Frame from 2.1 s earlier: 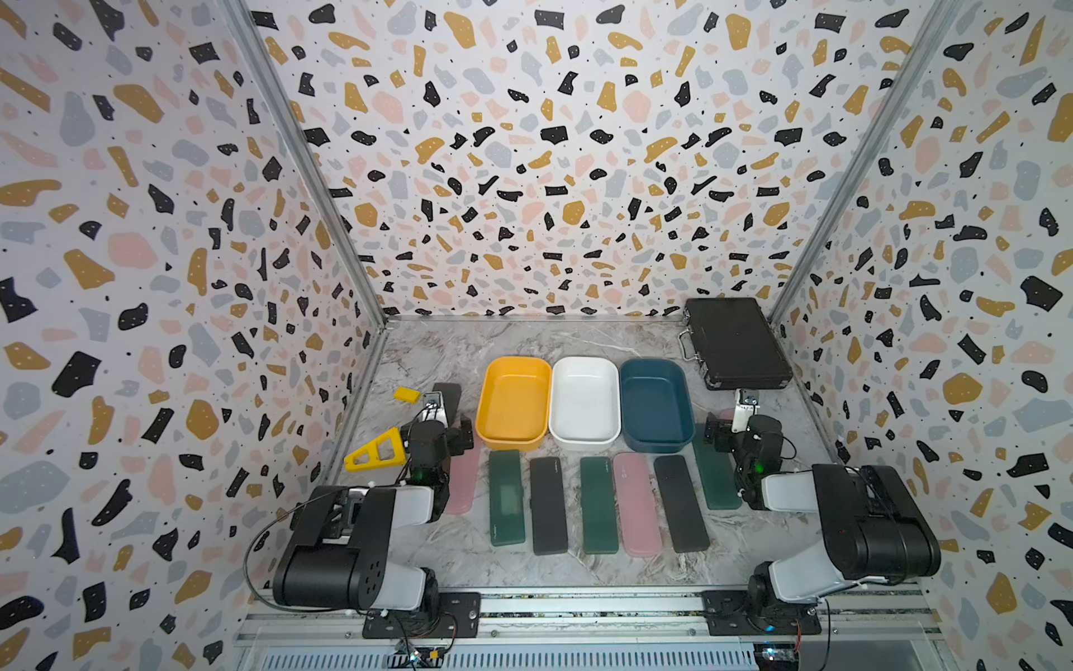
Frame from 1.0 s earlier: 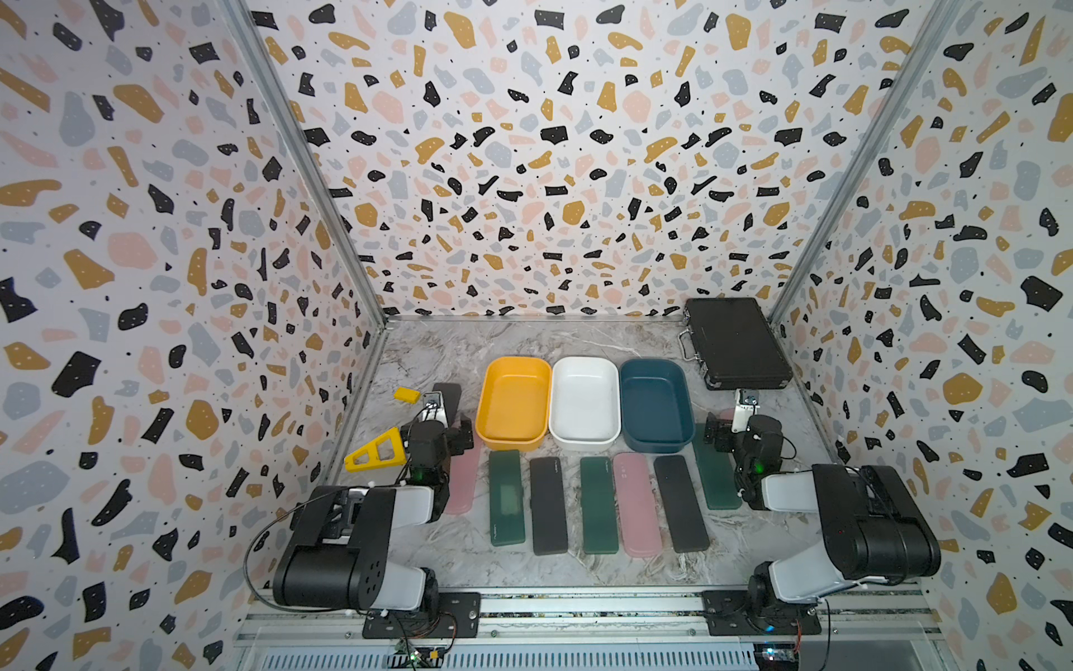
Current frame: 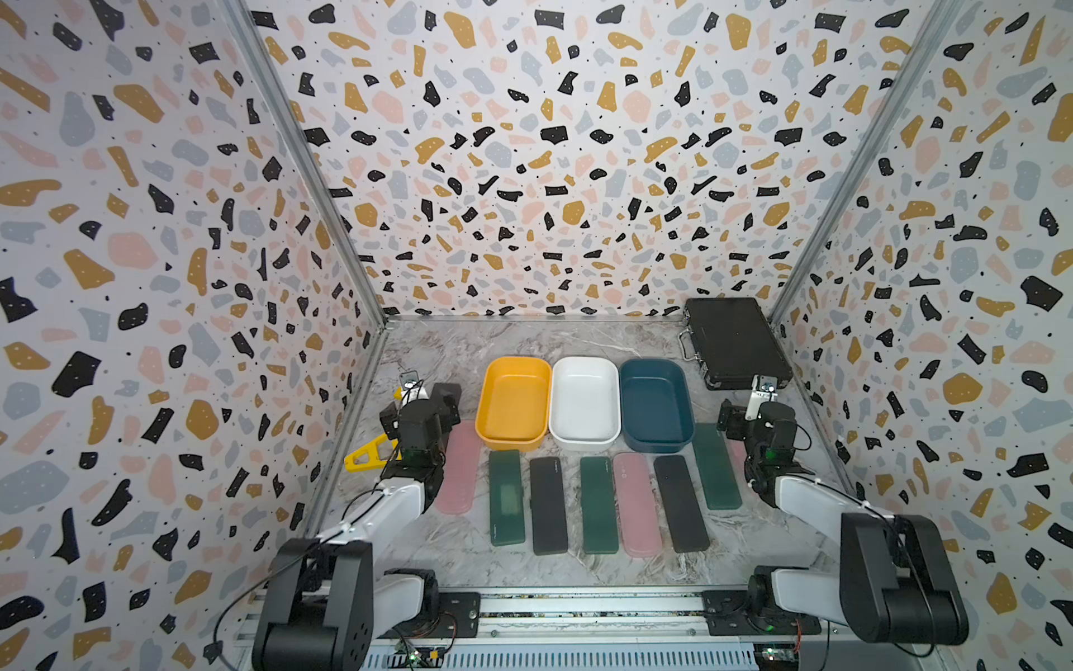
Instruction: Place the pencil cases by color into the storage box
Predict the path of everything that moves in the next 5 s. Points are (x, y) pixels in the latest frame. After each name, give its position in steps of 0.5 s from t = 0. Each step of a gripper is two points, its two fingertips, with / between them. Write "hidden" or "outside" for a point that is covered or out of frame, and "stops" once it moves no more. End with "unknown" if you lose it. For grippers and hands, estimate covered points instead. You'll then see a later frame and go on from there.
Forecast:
left gripper: (456, 413)/(384, 419) (456, 419)/(388, 424) (456, 425)/(392, 429) (456, 431)/(396, 434) (461, 432)/(400, 436) (465, 431)/(405, 436) stops
right gripper: (721, 419)/(788, 424) (724, 429)/(790, 430) (728, 438)/(791, 436) (731, 448)/(793, 441) (729, 445)/(790, 440) (728, 442)/(787, 437) (728, 440)/(786, 435) (729, 436)/(785, 433) (723, 438)/(783, 433) (724, 438)/(781, 433) (731, 432)/(783, 431)

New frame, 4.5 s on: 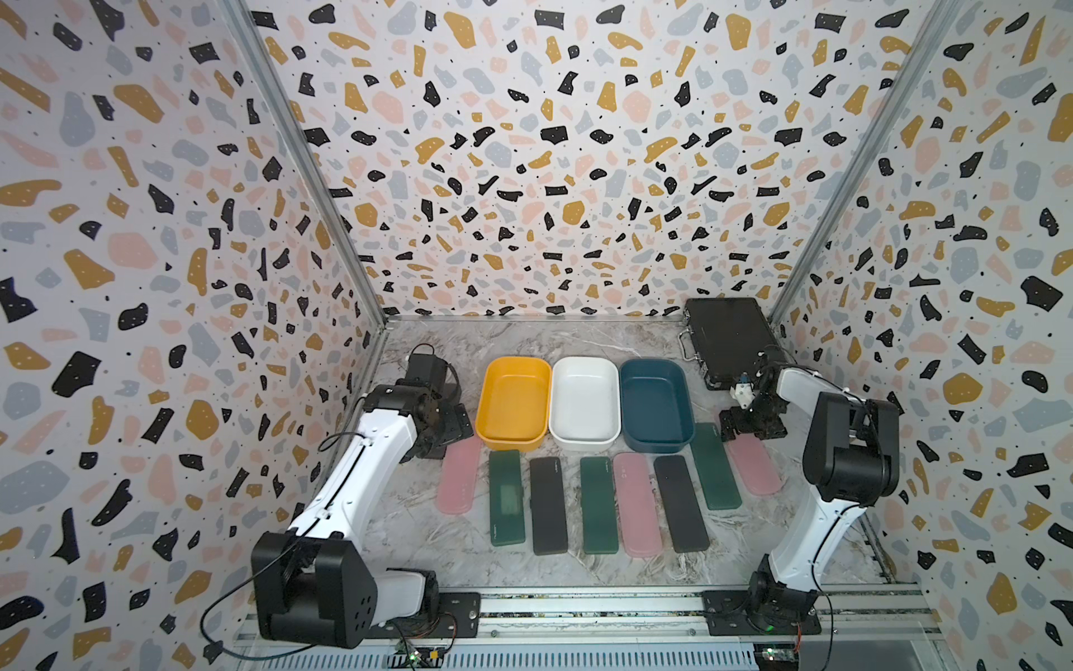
pink pencil case: (748, 456) (755, 454) (761, 452) (752, 445) (714, 425) (667, 410) (639, 398) (649, 397) (657, 402) stops
right gripper: (724, 438)/(781, 433) (731, 432)/(783, 431) (738, 427)/(784, 428) (731, 418)/(774, 420) (692, 398)/(736, 400) (646, 386)/(688, 387) (618, 377)/(660, 378) (629, 375)/(669, 375) (636, 380)/(677, 380) (634, 385)/(674, 385) (633, 389)/(674, 389)

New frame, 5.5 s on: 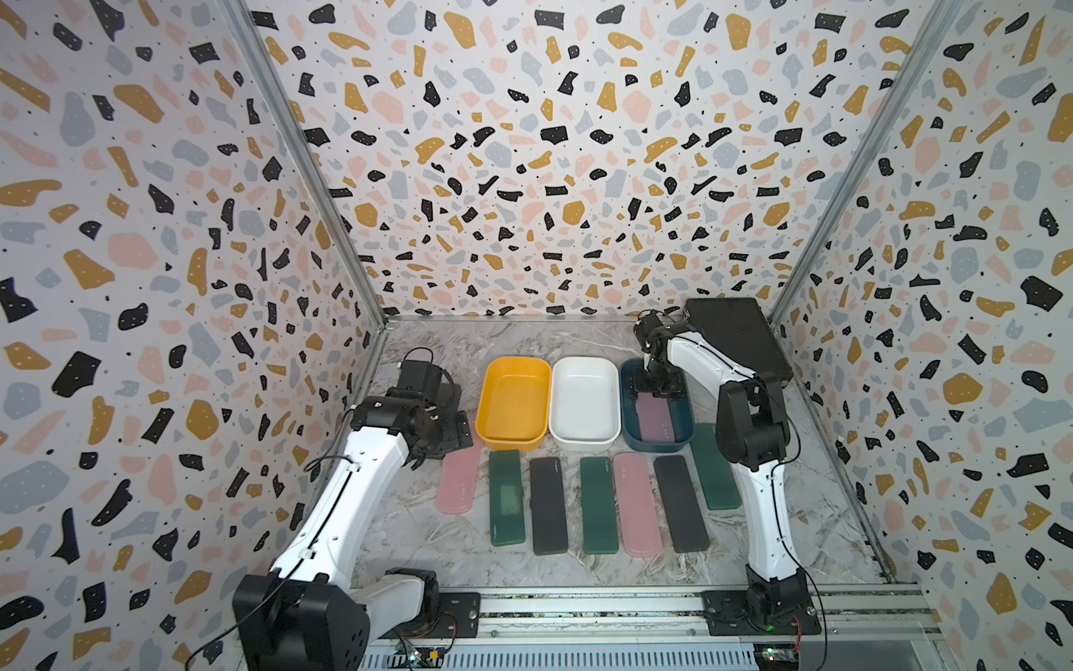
dark gray pencil case: (438, 421) (438, 421) (438, 421) (438, 421) (438, 421) (438, 421) (437, 421) (434, 420) (429, 418) (424, 399) (468, 399)
left gripper: (469, 443)/(411, 446) (469, 442)/(412, 445) (469, 441)/(412, 445) (466, 414)/(413, 416) (465, 399)/(415, 401) (464, 399)/(416, 401) (463, 402)/(416, 403) (458, 403)/(417, 403) (451, 401)/(416, 401) (444, 381)/(407, 381) (490, 381)/(449, 381)
right gripper: (632, 393)/(674, 393) (635, 390)/(684, 391) (637, 388)/(694, 389) (650, 393)/(709, 393) (653, 395)/(713, 394) (654, 396)/(714, 394) (654, 397)/(714, 395) (654, 398)/(714, 396) (654, 399)/(714, 398) (655, 399)/(718, 399) (659, 401)/(723, 401)

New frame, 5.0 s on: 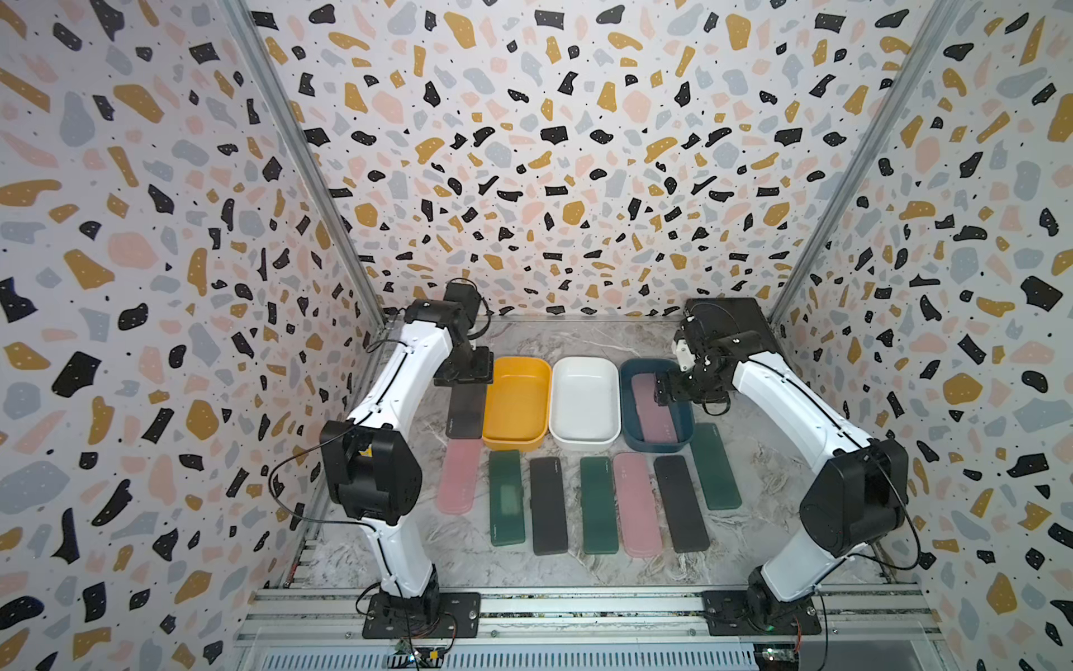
dark gray pencil case: (468, 399) (493, 398) (506, 384) (506, 396) (508, 401) stops
left gripper: (490, 381)/(449, 381) (513, 379)/(473, 379) (528, 366)/(490, 366) (528, 379)/(490, 379) (530, 386)/(491, 386) (531, 389)/(492, 389) (532, 392)/(492, 392) (534, 394)/(492, 394) (538, 389)/(487, 389) (536, 374)/(479, 374) (530, 378)/(469, 381)
right gripper: (659, 401)/(723, 401) (671, 413)/(736, 411) (672, 418)/(738, 416) (674, 418)/(738, 416) (674, 418)/(738, 416) (674, 418)/(738, 417) (674, 419)/(739, 417) (674, 419)/(739, 418) (676, 420)/(741, 418) (686, 426)/(751, 424) (698, 444)/(763, 442)

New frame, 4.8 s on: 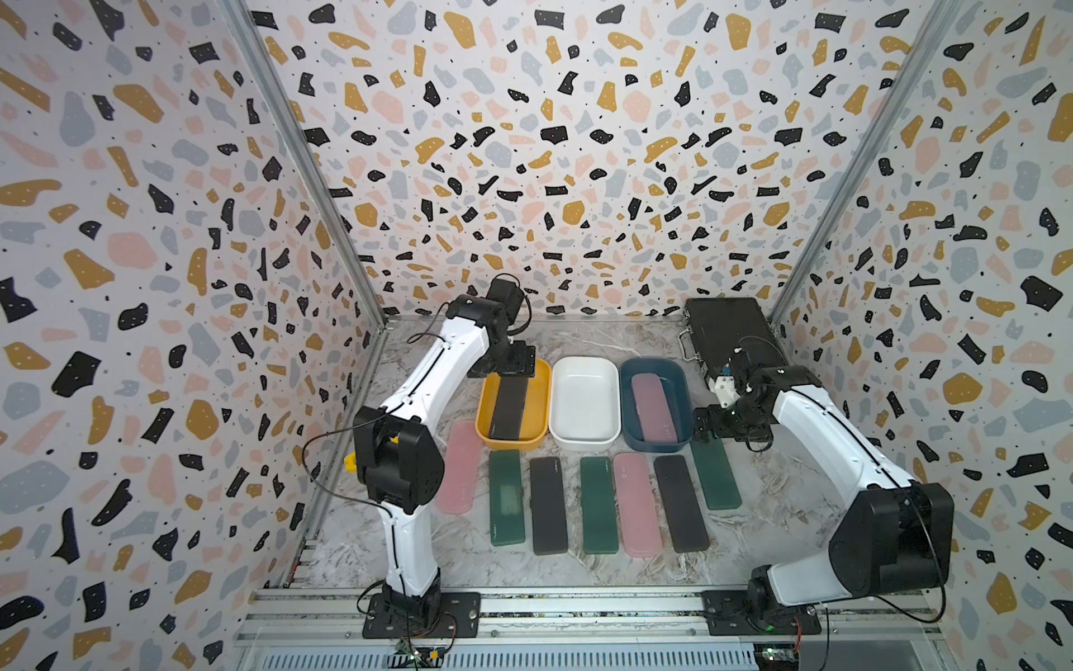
dark green pencil case: (716, 465) (716, 465) (716, 465) (716, 465) (717, 464) (718, 463) (728, 453) (731, 428) (686, 406) (638, 398) (617, 394)
left gripper: (533, 372)/(473, 374) (526, 388)/(463, 391) (526, 393)/(461, 394) (526, 395)/(461, 398) (526, 397)/(460, 400) (525, 398)/(459, 401) (525, 401)/(458, 404) (525, 401)/(458, 404) (521, 403)/(456, 406) (516, 408)/(449, 412) (514, 411)/(446, 417)
right gripper: (696, 436)/(761, 434) (701, 455)/(765, 453) (697, 463)/(761, 461) (697, 467)/(759, 467) (699, 467)/(753, 469) (701, 465)/(744, 468) (709, 460)/(754, 463) (711, 436)/(756, 440) (669, 418)/(713, 419) (624, 410)/(666, 410) (601, 407)/(643, 407)

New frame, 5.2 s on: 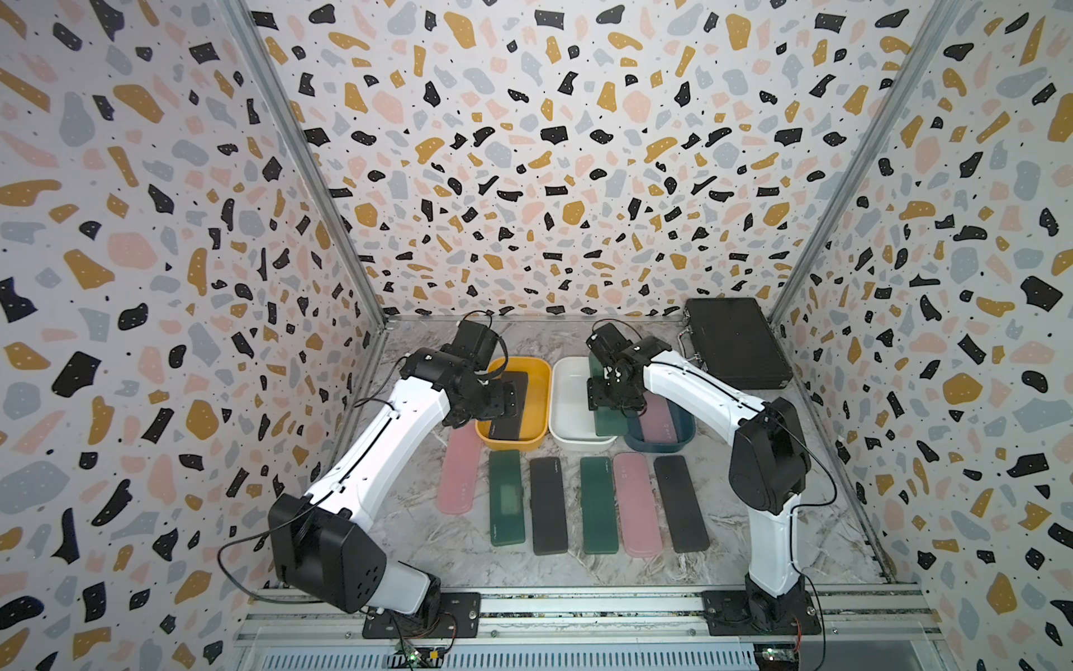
dark green pencil case: (607, 393) (595, 388) (591, 397) (588, 404) stops
left gripper: (513, 413)/(444, 419) (511, 414)/(443, 421) (511, 415)/(443, 422) (511, 416)/(443, 423) (511, 416)/(443, 423) (511, 416)/(443, 423) (511, 417)/(443, 424) (510, 419)/(443, 425) (502, 423)/(435, 432) (491, 433)/(423, 443) (481, 446)/(414, 458)
right gripper: (590, 406)/(632, 406) (577, 399)/(617, 399) (571, 405)/(611, 406) (570, 411)/(610, 411) (568, 411)/(609, 411) (569, 413)/(610, 413) (567, 415)/(612, 415) (563, 416)/(615, 416) (563, 406)/(618, 406) (569, 394)/(628, 394) (582, 389)/(644, 389)

